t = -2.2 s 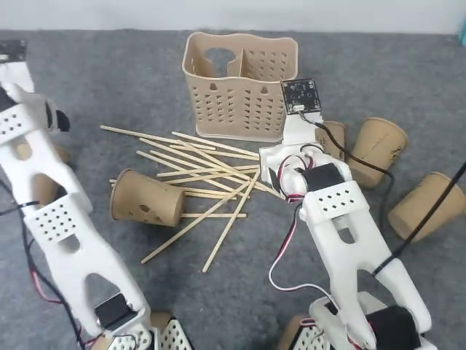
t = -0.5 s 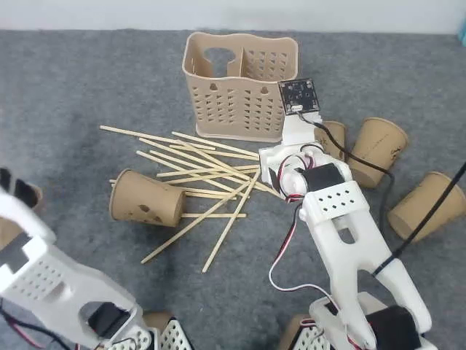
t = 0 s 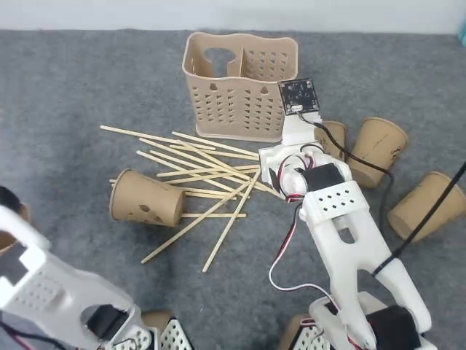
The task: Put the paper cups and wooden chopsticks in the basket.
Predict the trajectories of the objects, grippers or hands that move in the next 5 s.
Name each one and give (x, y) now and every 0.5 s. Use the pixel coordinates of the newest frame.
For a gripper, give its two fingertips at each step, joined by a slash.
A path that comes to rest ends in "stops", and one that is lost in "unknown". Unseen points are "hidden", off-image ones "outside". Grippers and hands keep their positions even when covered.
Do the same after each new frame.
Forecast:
brown paper cup: (4, 230) (12, 242) (19, 246) (29, 224) (38, 185) hidden (164, 54) (233, 35) (246, 35) hidden hidden
left gripper: (0, 214)/(17, 209) (7, 230)/(31, 226) (32, 237)/(59, 232) (40, 207)/(50, 203) (51, 158)/(60, 155) (90, 99)/(98, 96) (167, 62)/(175, 61) (232, 44)/(240, 44) (250, 47)/(258, 48) (264, 56)/(275, 60) (271, 67)/(288, 74)
right gripper: (281, 168)/(291, 166) (281, 168)/(291, 166) (281, 168)/(291, 166) (283, 168)/(293, 166) (298, 167)/(308, 166) (341, 176)/(352, 177) (355, 202)/(365, 203) (355, 198)/(365, 199) stops

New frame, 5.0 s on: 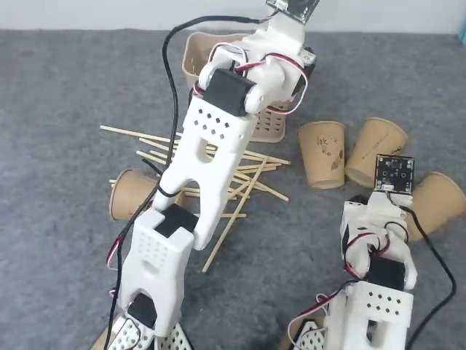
brown paper cup: (146, 199) (146, 199) (146, 199) (146, 199) (146, 205) (141, 238) (136, 250) (136, 255) (152, 252) (168, 249) (183, 247)
wooden chopstick: (196, 222) (196, 222) (196, 222) (196, 222) (196, 224) (202, 241) (202, 241) (202, 242) (206, 244) stops
wooden chopstick: (181, 216) (181, 216) (181, 216) (181, 216) (180, 218) (179, 225) stops
left gripper: (274, 67)/(290, 74) (231, 71)/(257, 75) (139, 126)/(163, 124) (99, 168)/(130, 162) (112, 192)/(146, 183) (125, 206)/(156, 198) (101, 202)/(123, 196) (73, 247)/(84, 244) (104, 251)/(114, 254) (134, 246)/(143, 251) (164, 238)/(172, 243)

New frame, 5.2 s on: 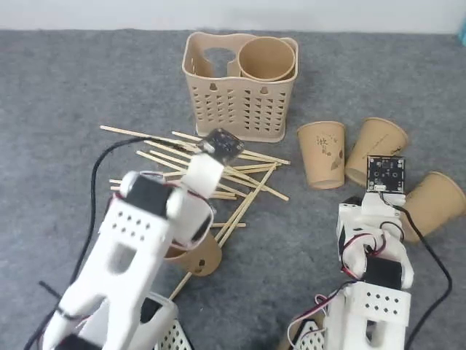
brown paper cup: (190, 246) (193, 247) (198, 249) (205, 254) (212, 262) (212, 262) (212, 262) (212, 262) (212, 262) (209, 253) (222, 202)
left gripper: (178, 235)/(185, 239) (184, 239)/(194, 244) (189, 241)/(202, 248) (189, 231)/(204, 240) (185, 217)/(204, 227) (166, 219)/(184, 229) (147, 220)/(164, 230) (160, 227)/(176, 235) (188, 233)/(206, 243) (187, 237)/(197, 244) (197, 199)/(205, 203)

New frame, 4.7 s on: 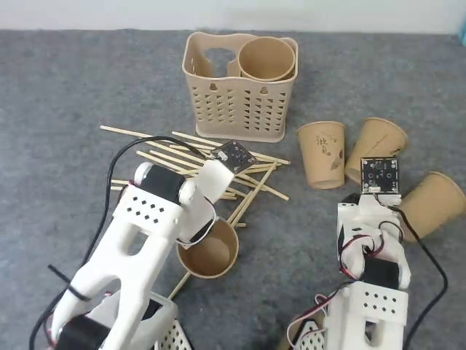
brown paper cup: (208, 249) (232, 171) (256, 93) (277, 44) (268, 50) (266, 63) stops
brown paper cup: (428, 206) (428, 206) (428, 206) (428, 206) (428, 206) (428, 206) (428, 206) (425, 208) (418, 213) (412, 220) (435, 196)
left gripper: (187, 239)/(194, 244) (204, 173)/(212, 176) (221, 106)/(230, 107) (245, 55)/(253, 55) (237, 50)/(247, 48) (226, 60)/(275, 27) (186, 117)/(247, 104) (165, 136)/(224, 123) (162, 141)/(221, 127) (162, 141)/(220, 128) (163, 147)/(219, 135)
right gripper: (349, 196)/(359, 197) (349, 196)/(359, 197) (349, 196)/(359, 197) (349, 196)/(359, 197) (349, 196)/(359, 197) (368, 192)/(379, 194) (441, 183)/(452, 188) outside (434, 194)/(447, 188) (416, 202)/(428, 197) (427, 178)/(436, 173)

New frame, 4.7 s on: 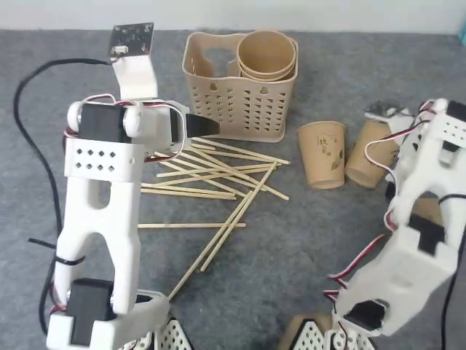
brown paper cup: (409, 222) (451, 179) (417, 88) (397, 33) hidden (286, 22) (281, 23) (286, 24) (290, 26) (269, 48) (267, 55)
left gripper: (162, 141)/(220, 128) (163, 150)/(218, 140) (136, 159)/(190, 147) (120, 171)/(172, 155) (120, 180)/(170, 162) (121, 182)/(171, 164) (122, 182)/(171, 164) (122, 182)/(171, 164) (122, 182)/(171, 164) (122, 182)/(171, 164) (127, 183)/(177, 166)
right gripper: (408, 206)/(418, 201) (440, 159)/(448, 154) (400, 99)/(408, 94) (340, 57)/(348, 52) (283, 48)/(291, 42) (275, 47)/(283, 42) (271, 50)/(279, 44) (276, 49)/(284, 44) (279, 51)/(287, 46) (274, 60)/(290, 51) (376, 74)/(395, 67)

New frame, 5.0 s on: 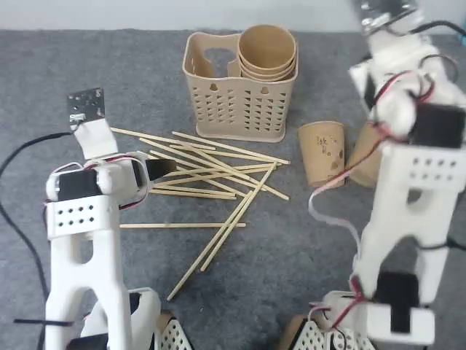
brown paper cup: (376, 152) (376, 152) (360, 170) (347, 188) (341, 200) (335, 211) (338, 206) (340, 201) (378, 112) (357, 18) (291, 22)
brown paper cup: (323, 154) (323, 154) (312, 155) (309, 155) (317, 156) (324, 156) stops
right gripper: (376, 74)/(395, 67) (405, 109)/(421, 108) (377, 142)/(390, 139) (360, 164)/(371, 159) (347, 182)/(359, 176) (335, 200)/(347, 192) (334, 200)/(345, 193) (334, 200)/(343, 193) (364, 136)/(372, 129) (336, 48)/(344, 42) (278, 48)/(286, 42)

